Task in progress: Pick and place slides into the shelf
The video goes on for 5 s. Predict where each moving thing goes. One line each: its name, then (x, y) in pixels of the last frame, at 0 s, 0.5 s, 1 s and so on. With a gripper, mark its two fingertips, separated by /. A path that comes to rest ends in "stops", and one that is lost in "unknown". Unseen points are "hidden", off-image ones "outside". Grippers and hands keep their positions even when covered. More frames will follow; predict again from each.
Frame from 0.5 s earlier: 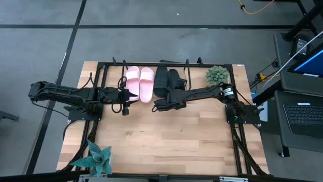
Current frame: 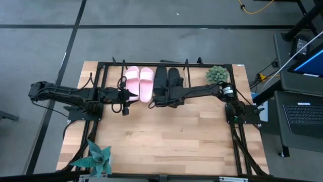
robot's left gripper: (138, 96)/(139, 100) (138, 96)/(139, 100) (138, 96)/(139, 100) (138, 96)/(139, 100) (139, 96)/(139, 100) (140, 98)/(140, 102) (140, 104)/(140, 108) (134, 101)/(134, 105) (122, 95)/(122, 99) (126, 101)/(126, 105) (128, 104)/(127, 108)
robot's right gripper: (176, 87)/(176, 87) (176, 89)/(176, 89) (175, 92)/(176, 88) (171, 94)/(172, 89) (173, 96)/(173, 95) (172, 104)/(172, 104) (167, 113)/(167, 113) (167, 114)/(167, 114) (184, 111)/(184, 111) (187, 114)/(187, 114) (189, 115)/(189, 115)

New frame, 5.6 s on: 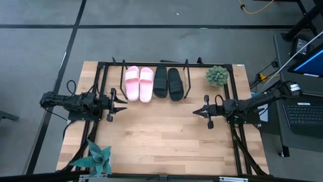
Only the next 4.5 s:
robot's right gripper: (193, 113)/(193, 113) (193, 113)/(193, 113) (194, 111)/(194, 111) (200, 106)/(200, 106) (203, 100)/(203, 99) stops

